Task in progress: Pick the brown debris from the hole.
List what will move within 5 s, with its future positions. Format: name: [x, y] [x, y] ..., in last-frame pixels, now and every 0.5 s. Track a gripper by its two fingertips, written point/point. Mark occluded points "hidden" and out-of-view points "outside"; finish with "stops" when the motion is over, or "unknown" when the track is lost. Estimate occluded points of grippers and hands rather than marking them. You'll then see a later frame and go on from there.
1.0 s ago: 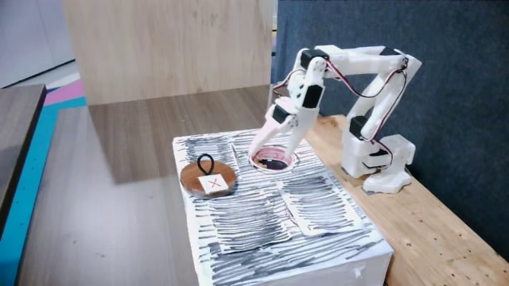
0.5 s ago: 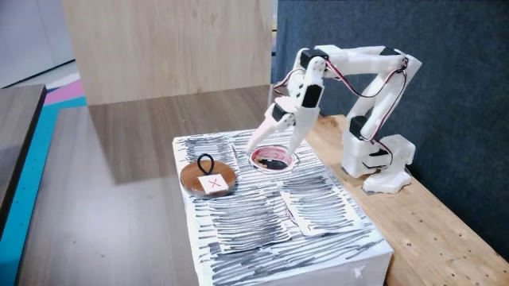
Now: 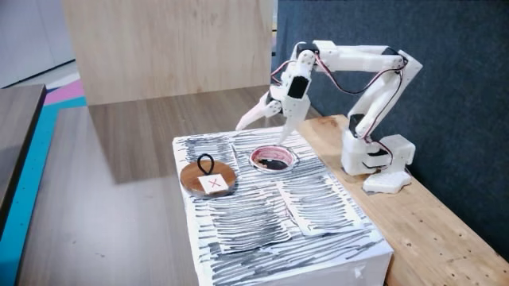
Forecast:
gripper: [272, 144]/[245, 138] [272, 143]/[245, 137] [273, 129]/[248, 120] [276, 145]/[252, 136] [275, 160]/[252, 153] [276, 160]/[264, 156] [270, 164]/[260, 161] [265, 167]/[254, 165] [266, 171]/[256, 170] [266, 173]/[262, 172] [259, 163]/[258, 163]

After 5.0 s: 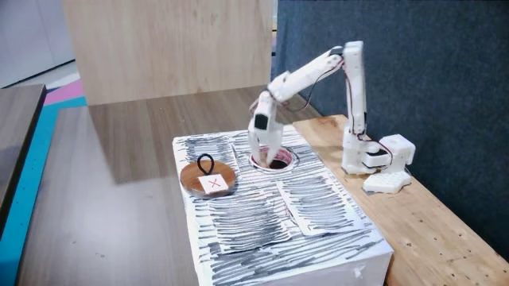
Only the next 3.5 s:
brown debris: [263, 157] [263, 115] [305, 141] [304, 146] [304, 149] [302, 175] [301, 201] [300, 217]
gripper: [259, 163]/[258, 163] [257, 115]/[256, 114] [305, 147]/[304, 147] [305, 152]/[304, 152] [306, 154]/[303, 154] [306, 149]/[281, 158] stops

